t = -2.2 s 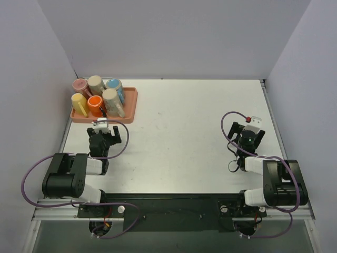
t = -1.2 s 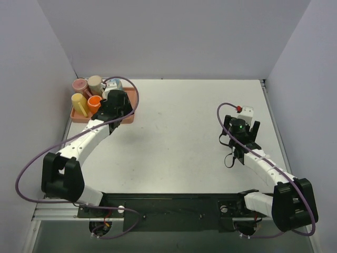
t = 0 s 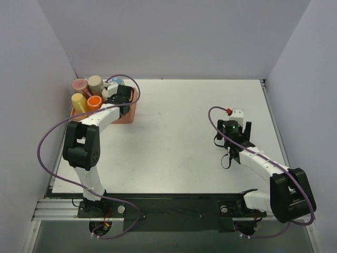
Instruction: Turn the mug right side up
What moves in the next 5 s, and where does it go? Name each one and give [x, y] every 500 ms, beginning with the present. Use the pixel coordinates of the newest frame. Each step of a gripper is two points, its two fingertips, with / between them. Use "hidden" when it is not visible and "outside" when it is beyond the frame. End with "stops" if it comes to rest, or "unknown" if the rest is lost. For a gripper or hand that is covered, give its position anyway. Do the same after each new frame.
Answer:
cream floral mug: [113, 103] [115, 108] [116, 117] [117, 122] [119, 118] [123, 111] [127, 111] [131, 111] [136, 116] [155, 124] [200, 124]
robot's left gripper: [118, 112]/[120, 111] [115, 116]/[117, 114] [121, 115]/[123, 114] [123, 122]/[125, 121] [125, 118]/[127, 117] [128, 106]/[129, 105] [130, 108]/[131, 106] [133, 107]/[134, 105] [135, 111]/[136, 109] [136, 119]/[141, 111] [115, 98]/[128, 94]
robot's right gripper: [224, 132]/[243, 133] [190, 119]/[209, 114] [147, 105]/[162, 109] [142, 110]/[150, 119] [140, 120]/[155, 120] [136, 142]/[148, 128] [124, 136]/[137, 122] [133, 125]/[142, 116] [143, 119]/[144, 118] [158, 126]/[160, 124] [206, 120]/[208, 120]

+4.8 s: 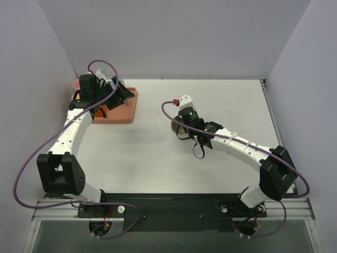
cream floral mug: [181, 126] [238, 119] [239, 124] stops
orange mug: [100, 108] [100, 108] [99, 108] [98, 107] [97, 105] [98, 101] [103, 98] [129, 102] [155, 108] [162, 115] [161, 114]
robot's left gripper: [123, 102]/[134, 95] [100, 103]/[116, 102] [94, 110]/[109, 108] [94, 110]/[105, 109] [100, 110]/[105, 109] [101, 110]/[102, 109] [102, 105]/[103, 104] [129, 108]/[130, 108] [151, 114]/[152, 113] [160, 117]/[160, 116] [161, 114]/[161, 113]
robot's right gripper: [188, 121]/[190, 120] [246, 121]/[248, 121] [246, 123]/[250, 124] [239, 109]/[260, 114] [241, 114]/[263, 118] [237, 115]/[260, 118] [199, 125]/[219, 116] [166, 129]/[181, 111] [162, 125]/[175, 106] [164, 123]/[174, 107] [168, 117]/[171, 113]

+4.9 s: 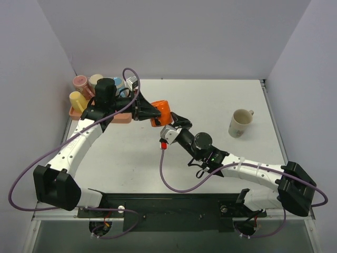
orange mug: [161, 113] [164, 116] [162, 116] [161, 115] [166, 121] [176, 132] [189, 129] [202, 124] [207, 122] stops
robot's left gripper: [161, 115]/[161, 114] [161, 115]/[162, 114] [163, 117]/[164, 115] [164, 111]/[164, 110] [162, 111]/[162, 110] [153, 117]/[156, 106] [135, 101]/[145, 97] [122, 108]/[134, 107] [105, 102]/[117, 101] [113, 92]/[125, 91] [115, 88]/[124, 87]
robot's right gripper: [166, 118]/[170, 112] [173, 117]/[175, 116] [170, 122]/[172, 120] [164, 118]/[170, 113] [169, 115]/[172, 114] [182, 121]/[183, 120] [206, 111]/[207, 110] [216, 120]/[217, 121] [213, 121]/[220, 122] [206, 109]/[223, 109] [209, 115]/[226, 114]

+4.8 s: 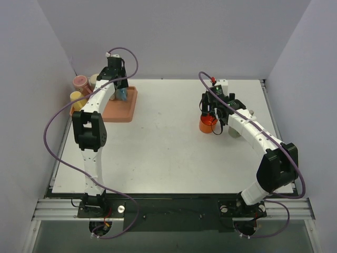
blue butterfly mug: [119, 89] hidden hidden hidden [121, 95] [138, 91] [158, 97] [172, 107] [175, 115] [181, 125] [186, 125]
robot's left gripper: [115, 87]/[124, 86] [114, 100]/[126, 98] [117, 93]/[124, 92] [119, 95]/[122, 95] [119, 100]/[122, 100] [129, 98]/[131, 97] [154, 106]/[155, 105] [164, 115]/[165, 114] [166, 119]/[167, 117] [142, 110]/[149, 101] [112, 101]/[127, 98]
robot's right gripper: [208, 112]/[226, 112] [209, 115]/[226, 114] [208, 117]/[226, 116] [209, 119]/[226, 117] [196, 122]/[213, 116] [181, 132]/[195, 119] [176, 121]/[191, 107] [177, 114]/[193, 100] [184, 104]/[187, 103] [188, 124]/[190, 123] [192, 111]/[194, 111]

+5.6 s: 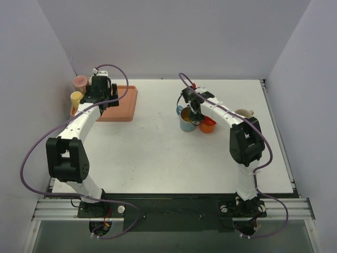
cream mug with red coral pattern: [101, 86] [101, 86] [101, 86] [104, 87] [108, 88] [113, 89] [134, 94] [151, 99] [160, 104] [165, 113] [181, 133]
robot's left gripper: [97, 103]/[113, 101] [101, 100]/[115, 98] [101, 97]/[114, 93] [103, 95]/[113, 93] [106, 99]/[109, 98] [114, 103]/[117, 102] [136, 107]/[138, 106] [151, 116]/[152, 114] [159, 120]/[160, 118] [159, 125]/[161, 116] [139, 116]/[149, 109]
robot's right gripper: [196, 120]/[198, 121] [193, 118]/[199, 119] [188, 105]/[206, 108] [189, 111]/[207, 112] [190, 112]/[209, 113] [181, 118]/[200, 112] [170, 127]/[184, 110] [169, 120]/[183, 103] [166, 116]/[178, 102] [176, 110]/[177, 108] [189, 133]/[191, 132]

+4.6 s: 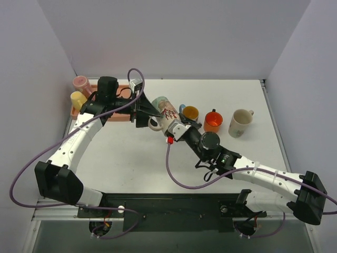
cream mug with red coral pattern: [166, 115] [186, 139] [183, 141] stops
yellow mug: [79, 102] [79, 102] [79, 102] [80, 102] [81, 103] [80, 103] [82, 104] [84, 100] [140, 102] [163, 110] [171, 117]
robot's left gripper: [157, 124]/[160, 114] [133, 114]/[145, 109] [101, 103]/[118, 103] [78, 105]/[93, 103] [74, 109]/[84, 105] [78, 109]/[85, 106] [82, 110]/[83, 110] [83, 109]/[84, 108] [136, 111]/[137, 110] [156, 121]/[157, 120] [163, 127]/[163, 127]
robot's right gripper: [177, 115]/[179, 113] [194, 135]/[196, 134] [187, 139]/[191, 138] [181, 130]/[200, 125] [197, 130]/[217, 126] [196, 130]/[216, 125] [196, 130]/[216, 125] [190, 133]/[210, 124] [178, 140]/[194, 121] [177, 131]/[194, 113] [177, 116]/[187, 106]

